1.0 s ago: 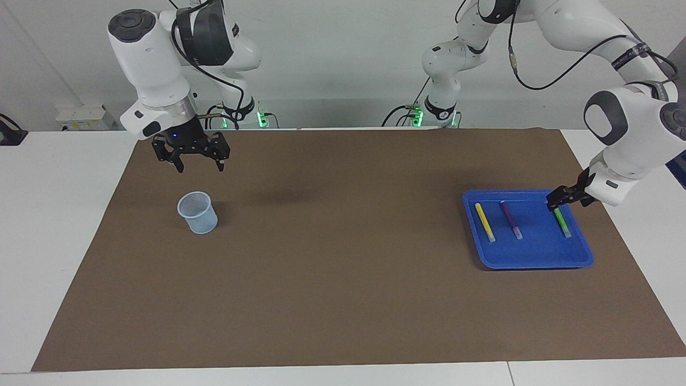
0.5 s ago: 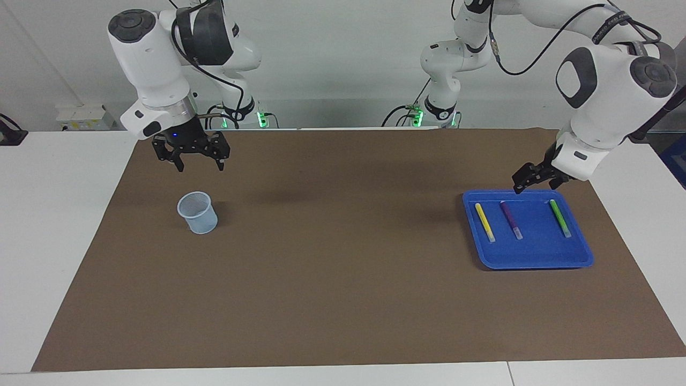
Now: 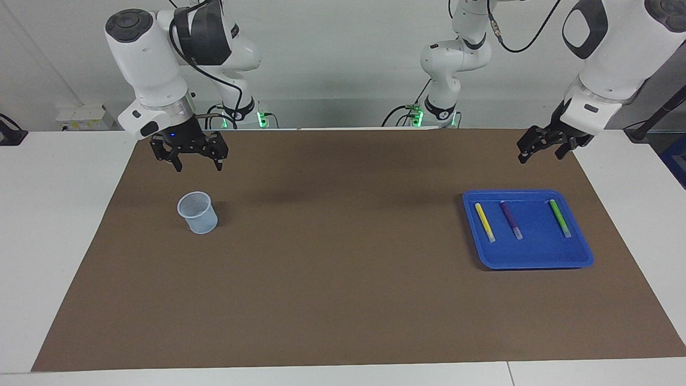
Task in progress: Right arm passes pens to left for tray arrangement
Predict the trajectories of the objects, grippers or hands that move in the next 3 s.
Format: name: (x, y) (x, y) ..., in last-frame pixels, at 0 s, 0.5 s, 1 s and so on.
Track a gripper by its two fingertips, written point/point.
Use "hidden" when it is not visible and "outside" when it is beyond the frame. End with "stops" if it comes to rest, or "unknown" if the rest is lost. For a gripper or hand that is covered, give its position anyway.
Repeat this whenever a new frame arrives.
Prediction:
robot's left gripper: (524, 160)/(558, 156) (507, 141)/(542, 138) (505, 137)/(539, 133) stops
robot's right gripper: (182, 169)/(219, 168) (181, 169)/(219, 168) (181, 167)/(218, 166) (174, 147)/(214, 146) (174, 144)/(213, 143) (173, 147)/(212, 146) (172, 149)/(210, 149)

